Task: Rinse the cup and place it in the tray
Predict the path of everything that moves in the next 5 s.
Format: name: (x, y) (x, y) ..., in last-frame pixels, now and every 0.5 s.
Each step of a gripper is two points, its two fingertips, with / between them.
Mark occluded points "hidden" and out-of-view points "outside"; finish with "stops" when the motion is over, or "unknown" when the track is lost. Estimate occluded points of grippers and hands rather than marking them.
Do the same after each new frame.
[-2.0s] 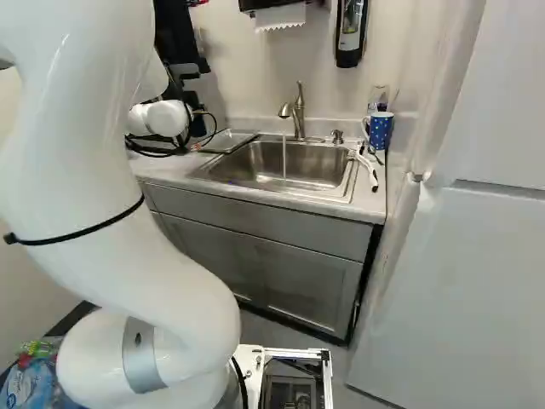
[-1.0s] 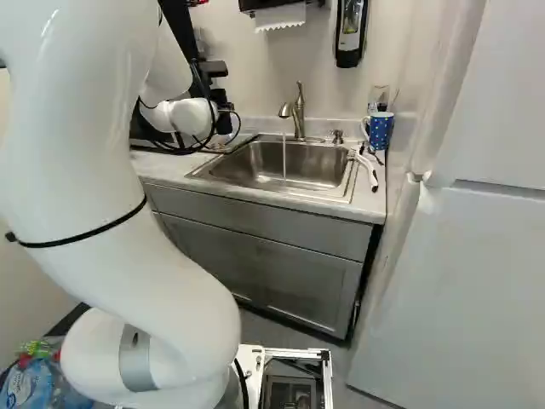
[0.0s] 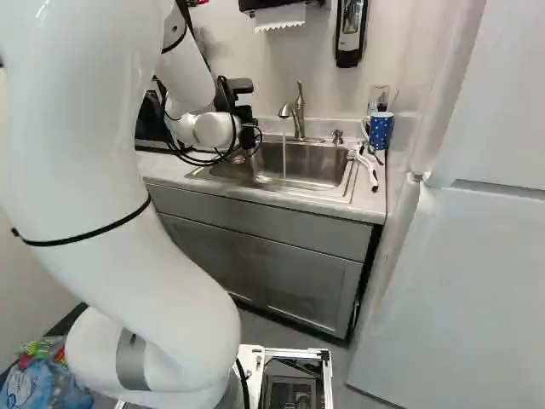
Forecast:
dark plastic cup: (244, 128) (247, 136) (252, 147) (263, 149) (273, 150) (282, 151) stops
black robot gripper: (233, 120)/(253, 120) (237, 130)/(256, 130) (242, 138)/(261, 138) (253, 141)/(273, 141) (264, 143)/(283, 143) (272, 144)/(291, 144) stops

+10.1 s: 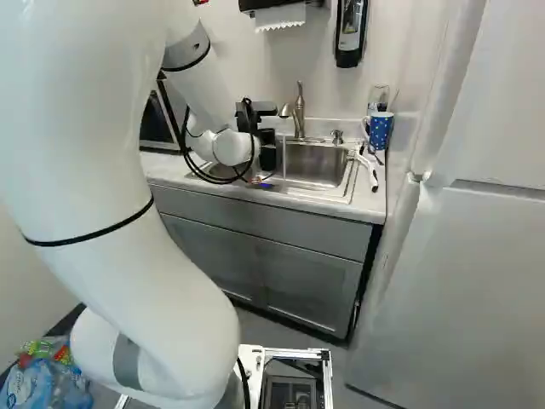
dark plastic cup: (267, 149) (255, 141) (250, 132) (247, 127) (245, 120) (244, 114) (243, 113) (242, 113) stops
black robot gripper: (257, 141)/(276, 141) (244, 134)/(264, 134) (239, 126)/(259, 126) (237, 120)/(256, 120) (235, 113)/(254, 113) (234, 108)/(254, 108) (234, 106)/(254, 109) (236, 104)/(254, 112) (238, 101)/(252, 115) (239, 101)/(250, 117) (241, 101)/(247, 118)

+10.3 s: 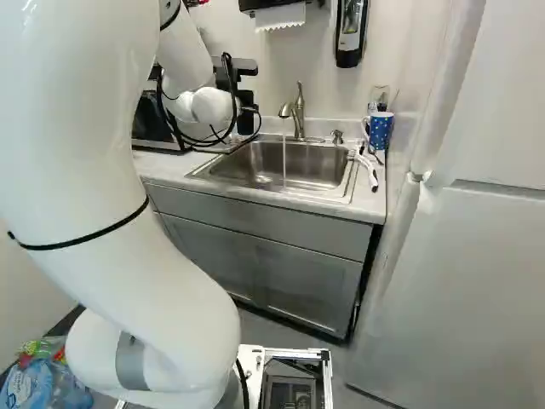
dark plastic cup: (244, 112) (244, 112) (240, 111) (236, 109) (232, 109) (232, 118) (231, 123) stops
black robot gripper: (234, 107)/(254, 107) (233, 107)/(254, 107) (230, 105)/(250, 105) (226, 103)/(245, 103) (221, 103)/(241, 103) (221, 112)/(241, 112) (220, 117)/(241, 117) (214, 120)/(246, 119) (212, 115)/(248, 115) (211, 107)/(247, 107) (209, 99)/(245, 99)

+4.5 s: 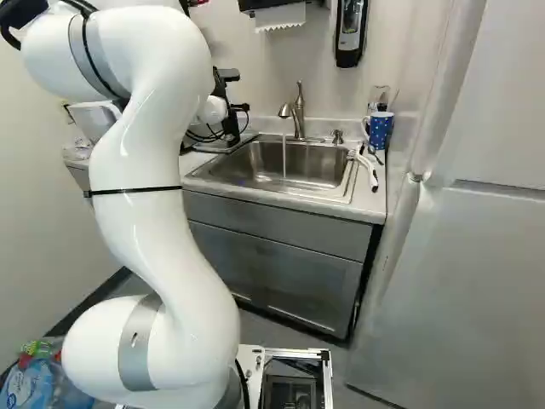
black robot gripper: (211, 107)/(247, 107) (209, 99)/(245, 99) (204, 90)/(241, 90) (211, 80)/(249, 80) (221, 76)/(260, 76) (233, 75)/(273, 75) (244, 68)/(283, 68) (254, 61)/(293, 61) (261, 59)/(299, 60) (263, 60)/(300, 60) (267, 62)/(302, 63)

